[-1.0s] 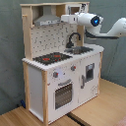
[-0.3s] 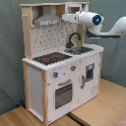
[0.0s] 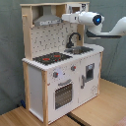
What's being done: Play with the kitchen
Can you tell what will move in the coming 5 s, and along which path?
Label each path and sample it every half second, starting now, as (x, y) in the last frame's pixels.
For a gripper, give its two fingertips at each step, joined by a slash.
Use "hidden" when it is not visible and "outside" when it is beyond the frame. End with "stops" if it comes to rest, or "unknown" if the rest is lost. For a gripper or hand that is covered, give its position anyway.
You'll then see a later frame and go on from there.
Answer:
white toy microwave door: (74, 12) (74, 12) (74, 12) (75, 12) (76, 12) (78, 12) stops
gripper: (63, 16)/(70, 15) (66, 16)/(69, 16) (69, 16)/(69, 16) (71, 16)/(71, 16) (73, 16)/(73, 16) (75, 16)/(75, 16) (77, 17)/(77, 17) (73, 18)/(79, 17) (71, 22)/(78, 22) (70, 29)/(76, 28) (70, 36)/(76, 35)

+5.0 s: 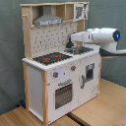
gripper: (70, 36)/(76, 35) (71, 46)/(77, 43) (73, 54)/(80, 51) (76, 61)/(83, 57) (80, 68)/(86, 64) (84, 75)/(91, 70) (89, 80)/(96, 75) (93, 83)/(100, 78) (96, 85)/(103, 81) (98, 88)/(106, 84) (96, 93)/(104, 89)

